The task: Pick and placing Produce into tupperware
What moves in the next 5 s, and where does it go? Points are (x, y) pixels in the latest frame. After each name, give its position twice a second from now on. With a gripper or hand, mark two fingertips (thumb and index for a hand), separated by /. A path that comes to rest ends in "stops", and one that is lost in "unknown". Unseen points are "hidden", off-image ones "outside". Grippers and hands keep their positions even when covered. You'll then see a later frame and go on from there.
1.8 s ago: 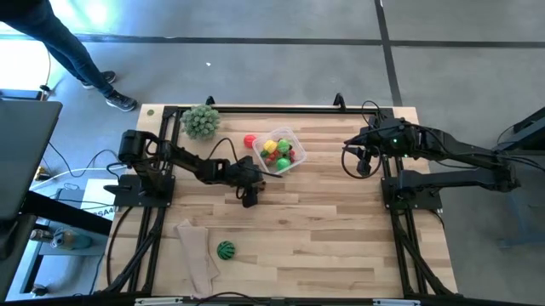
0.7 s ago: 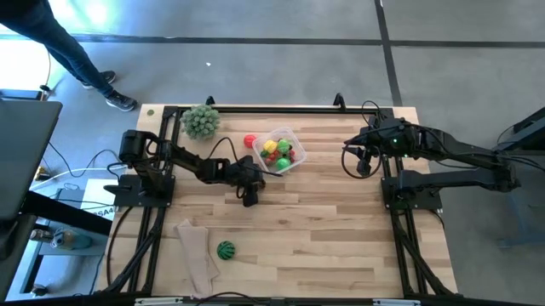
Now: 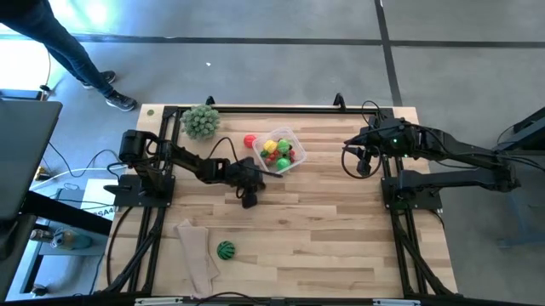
robot's left gripper: (265, 185)/(265, 188) (265, 188)/(265, 193) (266, 183)/(267, 193) (267, 185)/(267, 192) (266, 186)/(267, 192) (265, 187)/(266, 193) (265, 189)/(265, 192) (265, 189)/(266, 191) (266, 191)/(267, 193) (275, 172)/(276, 175) (279, 137)/(279, 140)

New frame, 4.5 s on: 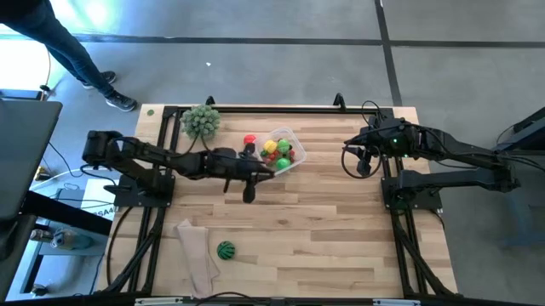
robot's left gripper: (274, 174)/(275, 177) (281, 140)/(281, 143) (279, 145)/(279, 147) (277, 152)/(278, 155) (274, 152)/(274, 154) (273, 151)/(275, 156) (270, 147)/(271, 153) (234, 171)/(235, 176) (216, 219)/(215, 227) (215, 233)/(215, 244) (218, 234)/(219, 251)

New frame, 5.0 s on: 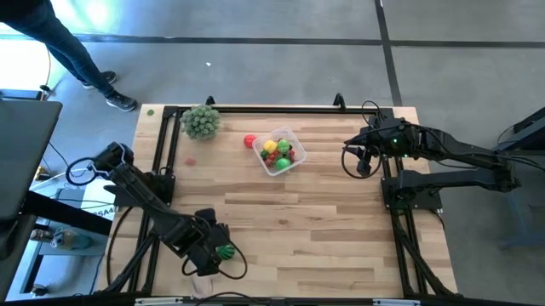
robot's left gripper: (219, 234)/(219, 252) (223, 241)/(224, 263) (226, 239)/(227, 264) (226, 239)/(227, 263) (230, 240)/(230, 264) (229, 239)/(229, 263) (230, 238)/(230, 262) (230, 240)/(230, 260) (230, 241)/(230, 259) (234, 239)/(232, 257) (260, 214)/(261, 231)

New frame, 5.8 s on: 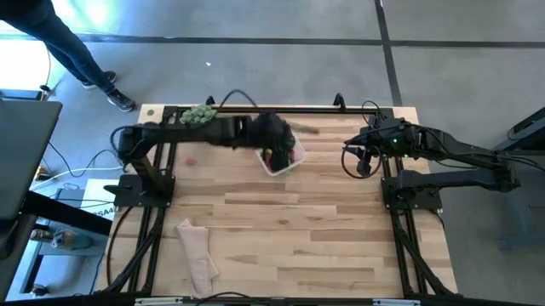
striped green toy watermelon: (285, 146) (274, 134) (275, 148) (272, 150) (272, 150) (270, 154) stops
robot's left gripper: (289, 135)/(293, 152) (275, 129)/(281, 141) (276, 142)/(280, 154) (272, 144)/(277, 156) (272, 143)/(277, 157) (272, 141)/(278, 157) (255, 136)/(262, 152) (230, 134)/(238, 150) (235, 126)/(239, 143) (248, 128)/(242, 145) (252, 130)/(243, 146)

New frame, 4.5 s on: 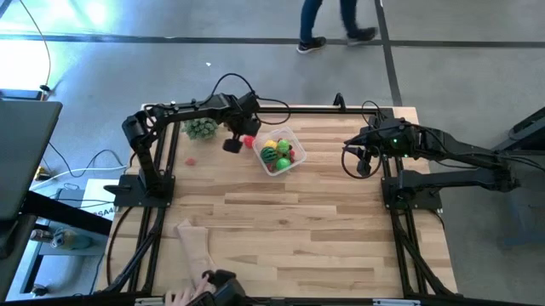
red toy apple: (250, 141) (250, 141) (250, 141) (250, 142) (249, 142) (249, 143) (248, 143) (247, 143) (244, 143) (239, 148) (237, 153)
human hand: (214, 289)/(207, 275) (221, 286)/(216, 272) (224, 285)/(219, 272) (226, 284)/(221, 271) (225, 285)/(219, 273) (223, 287)/(219, 275) (221, 289)/(216, 278) (216, 294)/(209, 284) (211, 300)/(203, 292) outside outside
robot's left gripper: (248, 128)/(242, 145) (252, 130)/(243, 146) (253, 136)/(244, 150) (256, 135)/(248, 150) (255, 137)/(249, 149) (254, 138)/(249, 148) (254, 138)/(250, 148) (251, 138)/(250, 149) (246, 141)/(246, 151) (238, 150)/(240, 159) (240, 151)/(241, 163)

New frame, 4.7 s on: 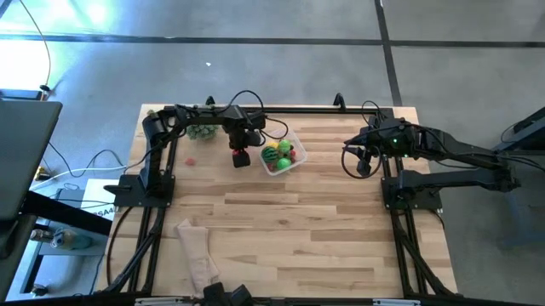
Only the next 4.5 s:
red toy apple: (238, 150) (235, 154) (236, 154) (251, 147) (273, 139) (284, 137) (279, 142) stops
human hand: outside outside outside outside outside (251, 304)/(244, 296) (248, 303)/(242, 294) (248, 303)/(241, 294) (247, 303)/(240, 293) (241, 304)/(233, 299)
robot's left gripper: (239, 152)/(240, 162) (237, 155)/(238, 166) (235, 157)/(236, 167) (247, 152)/(248, 163) (283, 125)/(282, 139) (286, 132)/(287, 145) (280, 138)/(281, 151) (280, 140)/(281, 151) (280, 138)/(281, 153) (279, 131)/(282, 147)

